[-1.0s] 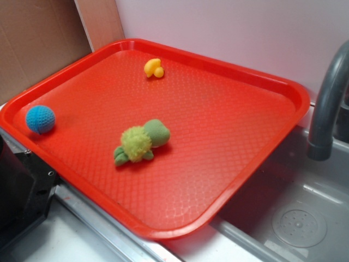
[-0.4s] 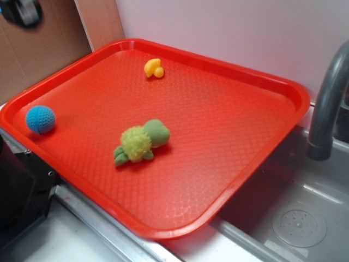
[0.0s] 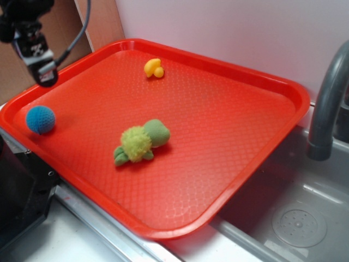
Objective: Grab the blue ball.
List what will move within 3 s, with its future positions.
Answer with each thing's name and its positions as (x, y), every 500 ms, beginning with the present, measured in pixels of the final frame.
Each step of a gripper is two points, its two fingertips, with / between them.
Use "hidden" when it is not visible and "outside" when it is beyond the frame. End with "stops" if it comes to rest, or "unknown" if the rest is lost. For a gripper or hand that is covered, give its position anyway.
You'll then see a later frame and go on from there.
blue crocheted ball: (40, 120) (40, 120) (41, 120) (48, 97) (59, 60) (49, 22) (43, 0)
robot's right gripper: (33, 55)/(51, 76) (27, 85)/(41, 100) (43, 117)/(55, 135) (50, 119)/(59, 133) (63, 65)/(77, 74) outside/(65, 0) outside/(72, 0)

